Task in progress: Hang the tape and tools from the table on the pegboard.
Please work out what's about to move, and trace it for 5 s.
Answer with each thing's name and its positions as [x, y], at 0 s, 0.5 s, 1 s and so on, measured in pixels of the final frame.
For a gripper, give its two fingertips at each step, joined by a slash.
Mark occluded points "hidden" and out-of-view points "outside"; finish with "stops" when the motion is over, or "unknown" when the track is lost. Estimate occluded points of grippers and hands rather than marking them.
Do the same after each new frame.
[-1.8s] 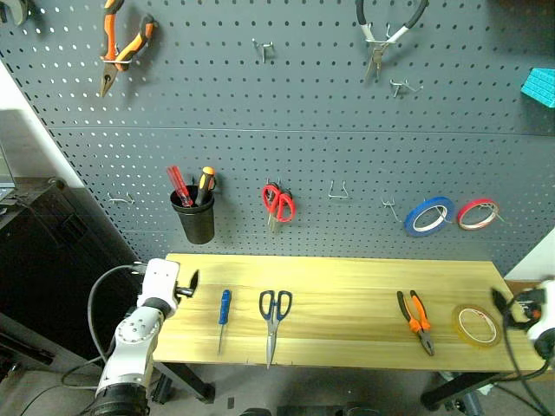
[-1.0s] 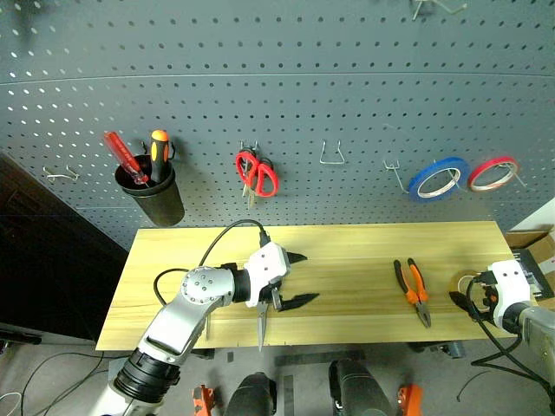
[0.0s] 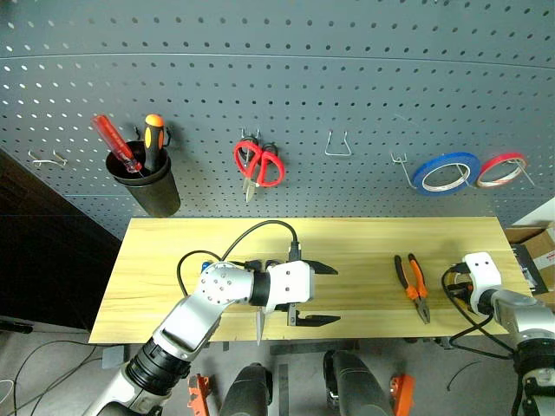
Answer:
yellow tape roll: [469, 284] [473, 258] [443, 208] [404, 182] [393, 174] [384, 178] [379, 177] [381, 177] [384, 177] [393, 179] [388, 179]
orange and black pliers: [415, 287] [415, 285] [415, 285] [416, 286] [409, 283] [409, 283] [409, 285] [375, 223] [340, 161] [310, 93] [324, 132]
left gripper: [338, 273]/[341, 318] [328, 250]/[339, 292] [311, 223]/[331, 258] [307, 214]/[330, 246] [317, 233]/[331, 270] [324, 241]/[335, 280] [322, 241]/[333, 280] [301, 229]/[319, 262] [280, 217]/[304, 245] [267, 203]/[297, 228] [268, 191]/[297, 218]
right gripper: [448, 288]/[473, 283] [446, 266]/[455, 263] [411, 220]/[420, 216] [381, 213]/[406, 201] [393, 289]/[431, 284] [399, 284]/[425, 282] [405, 290]/[416, 288] [367, 229]/[385, 225] [328, 168]/[354, 162] [295, 106]/[330, 89] [310, 139]/[341, 126]

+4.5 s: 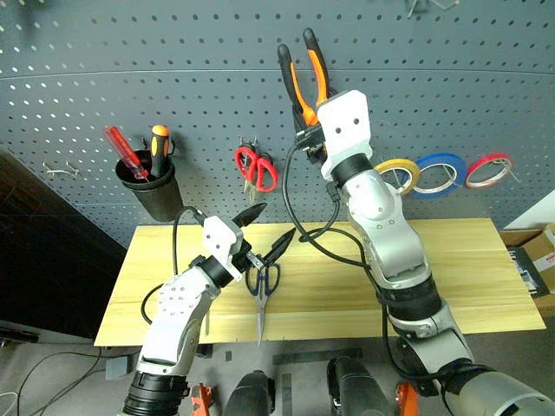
orange and black pliers: [310, 93] [324, 132] [336, 142] [335, 143] [334, 144] [334, 145] [336, 144] stops
blue-handled scissors: [262, 296] [262, 296] [262, 296] [263, 294] [264, 293] [266, 291] [268, 284] [264, 257] [254, 213] [254, 195] [260, 179]
left gripper: [267, 203]/[297, 228] [268, 191]/[297, 218] [273, 210]/[301, 233] [267, 243]/[289, 258] [261, 276]/[276, 283] [258, 297]/[267, 298] [258, 291]/[263, 293] [252, 262]/[256, 265] [242, 221]/[246, 226] [244, 204]/[247, 208] [241, 199]/[264, 211]
right gripper: [295, 106]/[330, 89] [310, 139]/[341, 126] [314, 185]/[350, 172] [307, 232]/[338, 211] [301, 279]/[326, 250] [299, 307]/[322, 273] [311, 298]/[335, 265] [322, 282]/[349, 249] [320, 275]/[347, 238] [314, 259]/[342, 219] [298, 247]/[327, 204]

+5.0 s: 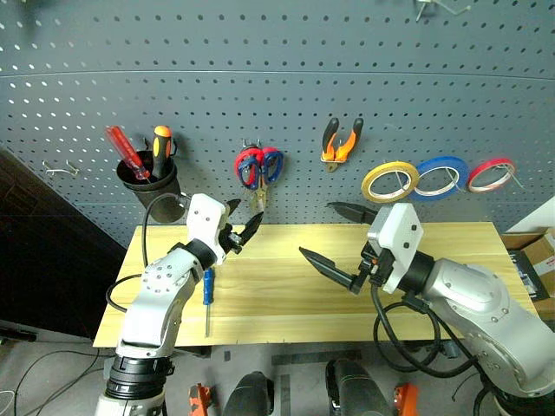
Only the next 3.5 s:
yellow tape roll: [389, 181] [391, 182] [388, 181] [390, 182] [393, 184] [395, 189] [395, 192] [396, 195]
orange and black pliers: [340, 145] [341, 145] [337, 144] [341, 145] [345, 146] [348, 151] [347, 156] [349, 160]
blue-handled scissors: [260, 179] [258, 183] [255, 184] [261, 182] [266, 179] [270, 184] [271, 187] [272, 190]
blue screwdriver: [208, 298] [209, 296] [208, 296] [208, 274] [207, 251] [201, 215] [192, 192] [192, 179]
left gripper: [241, 199]/[264, 211] [179, 284]/[215, 287] [193, 296]/[218, 298] [198, 271]/[216, 273] [204, 245]/[214, 248] [196, 204]/[211, 206] [185, 176]/[204, 176] [178, 153]/[212, 156]
right gripper: [298, 247]/[327, 204] [297, 278]/[323, 246] [291, 289]/[316, 254] [289, 285]/[311, 245] [287, 282]/[307, 237] [289, 271]/[307, 224] [290, 260]/[307, 212] [295, 250]/[312, 204]

